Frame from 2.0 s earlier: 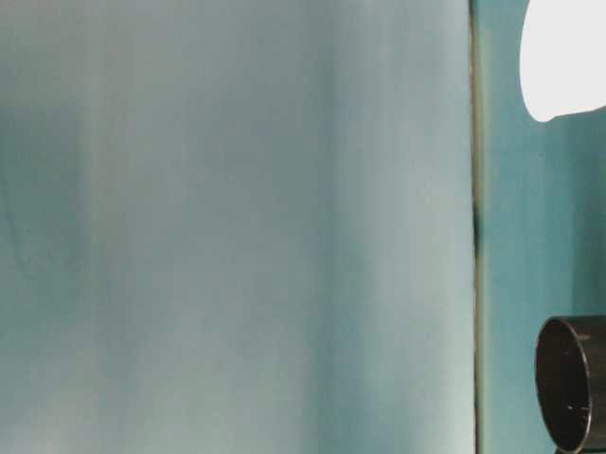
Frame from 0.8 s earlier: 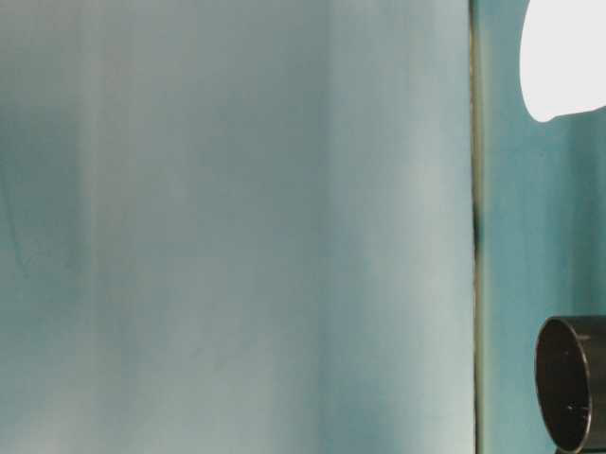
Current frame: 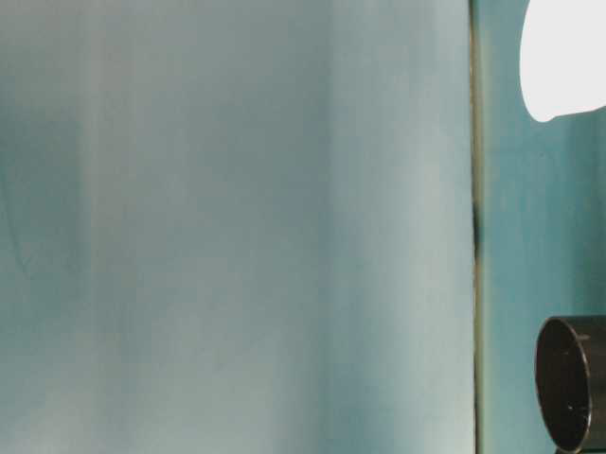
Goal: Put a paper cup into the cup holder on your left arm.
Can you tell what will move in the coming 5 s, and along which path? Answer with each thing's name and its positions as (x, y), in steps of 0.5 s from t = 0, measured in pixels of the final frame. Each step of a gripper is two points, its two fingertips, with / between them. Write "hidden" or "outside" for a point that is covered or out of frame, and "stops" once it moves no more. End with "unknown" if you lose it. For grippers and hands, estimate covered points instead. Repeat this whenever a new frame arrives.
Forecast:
black cup holder with handle: (585, 386) (585, 386) (585, 386) (585, 386) (585, 386) (585, 386) (585, 386) (587, 388) (572, 358) (546, 262) (566, 225)
right gripper: outside outside outside outside outside outside outside outside (576, 439)/(564, 433) (557, 348)/(542, 341) (580, 308)/(565, 304)

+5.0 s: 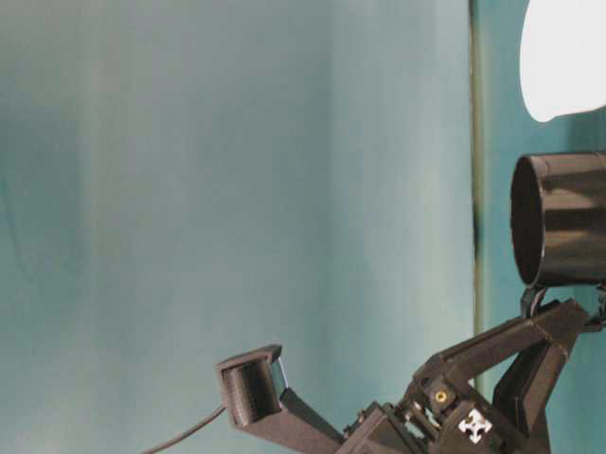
black cup holder with handle: (566, 224) (585, 211) (583, 210) (581, 209) (580, 209) (580, 209) (582, 207) (585, 202) stops
right gripper: (580, 307)/(565, 304) (602, 292)/(587, 291) (604, 290)/(590, 290) (604, 289)/(593, 290) (604, 288)/(595, 290) (604, 289)/(595, 291) (604, 290)/(592, 293) (604, 303)/(576, 304) (593, 329)/(555, 325) (574, 354)/(537, 344) (559, 370)/(523, 358)

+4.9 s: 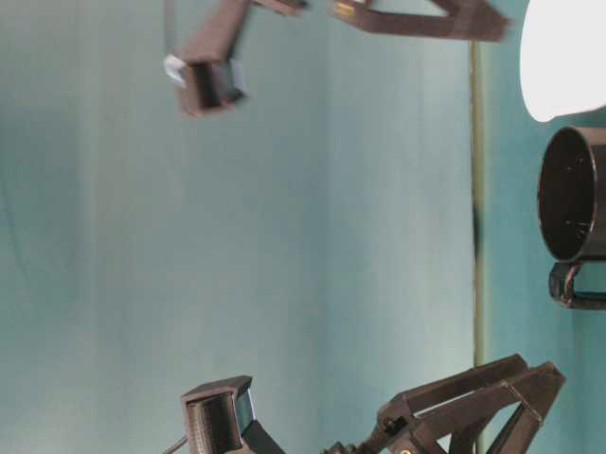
white paper cup: (571, 53) (571, 53) (571, 53) (571, 54) (525, 34) (429, 71) (404, 156) (464, 194) (526, 196) (545, 194) (546, 193)
left gripper: (503, 31)/(509, 23) (539, 40)/(540, 34) (576, 49)/(570, 45) (577, 51)/(573, 48) (498, 29)/(496, 26) (369, 63)/(371, 60) (343, 147)/(345, 141) (419, 184)/(417, 179) (496, 188)/(493, 184) (527, 190)/(522, 184) (537, 196)/(526, 182)

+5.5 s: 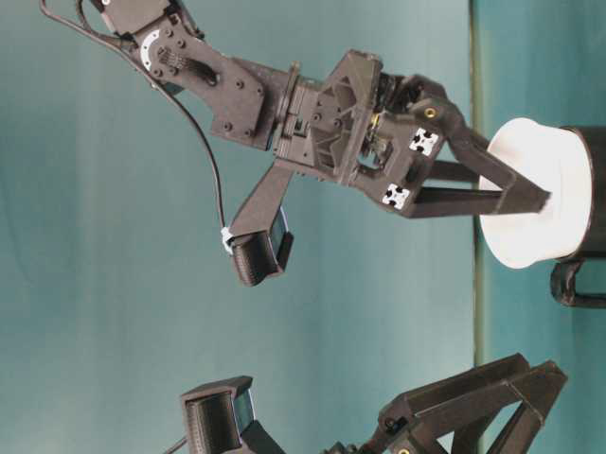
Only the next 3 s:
left gripper: (546, 201)/(530, 180) (544, 212)/(527, 180) (522, 214)/(505, 183) (485, 185)/(487, 173) (460, 149)/(474, 144) (441, 118)/(458, 106) (423, 87)/(443, 69)

